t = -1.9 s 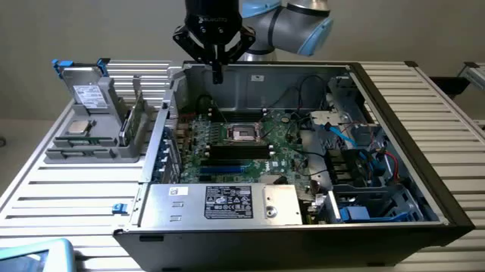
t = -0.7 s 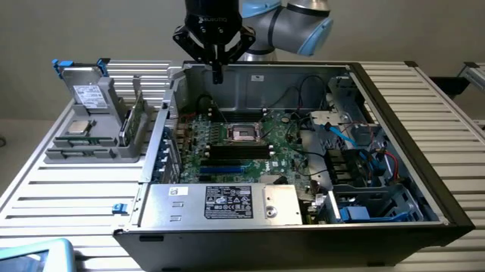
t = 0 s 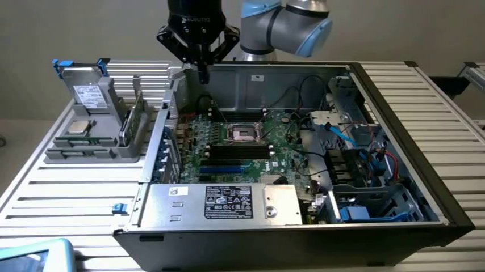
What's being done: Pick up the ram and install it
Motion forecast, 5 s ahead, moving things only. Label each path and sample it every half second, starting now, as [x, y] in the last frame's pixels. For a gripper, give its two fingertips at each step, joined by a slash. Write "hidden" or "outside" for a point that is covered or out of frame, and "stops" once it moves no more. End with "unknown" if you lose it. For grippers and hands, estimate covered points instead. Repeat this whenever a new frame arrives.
gripper: [205, 80]/[204, 80] [192, 80]/[192, 80] [180, 80]/[179, 80] [167, 80]/[166, 80] [154, 80]/[153, 80] [141, 80]/[141, 80] [128, 80]/[128, 80] [115, 80]/[115, 80] [102, 80]/[102, 80] [89, 80]/[89, 80] [76, 80]/[75, 80]

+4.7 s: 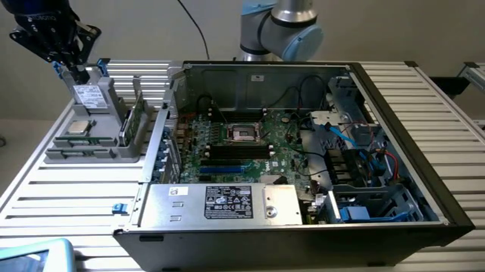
gripper: [84, 80]/[83, 80] [71, 80]/[70, 80] [58, 81]/[57, 81] [51, 81]/[50, 81] stops

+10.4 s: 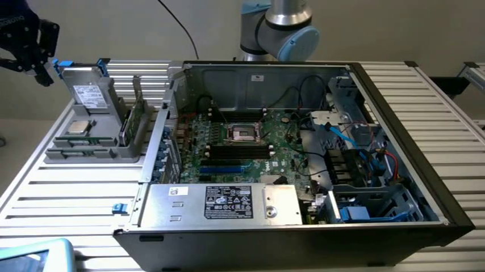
gripper: [46, 82]/[46, 83] [46, 83]/[45, 83] [45, 83]/[45, 84] [44, 84]/[44, 84] [44, 84]/[44, 84] [44, 84]/[43, 85] [44, 85]/[43, 85] [44, 84]/[43, 86] [48, 81]/[40, 89] [53, 83]/[43, 94] [59, 87]/[50, 98]

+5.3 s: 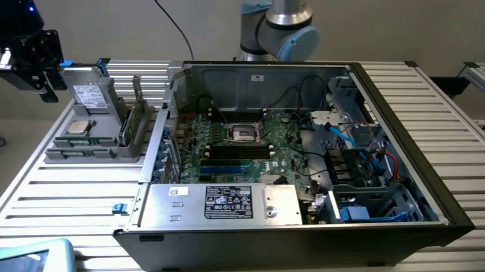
gripper: [60, 89]/[52, 100] [61, 93]/[53, 104] [61, 94]/[53, 106] [61, 95]/[53, 106] [65, 98]/[57, 109] [68, 102]/[60, 113] [69, 105]/[61, 116] [70, 108]/[63, 119] [72, 112]/[65, 123] [73, 117]/[66, 129] [75, 121]/[68, 132]

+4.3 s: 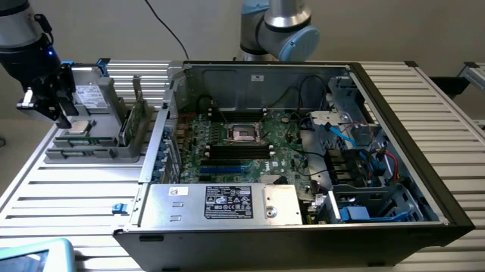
gripper: [72, 115]/[65, 127] [74, 120]/[67, 131] [76, 123]/[69, 134] [77, 126]/[70, 137] [78, 129]/[72, 140] [80, 132]/[74, 143] [82, 134]/[75, 146] [84, 137]/[77, 148] [85, 140]/[79, 151] [87, 142]/[81, 154] [88, 144]/[82, 155]

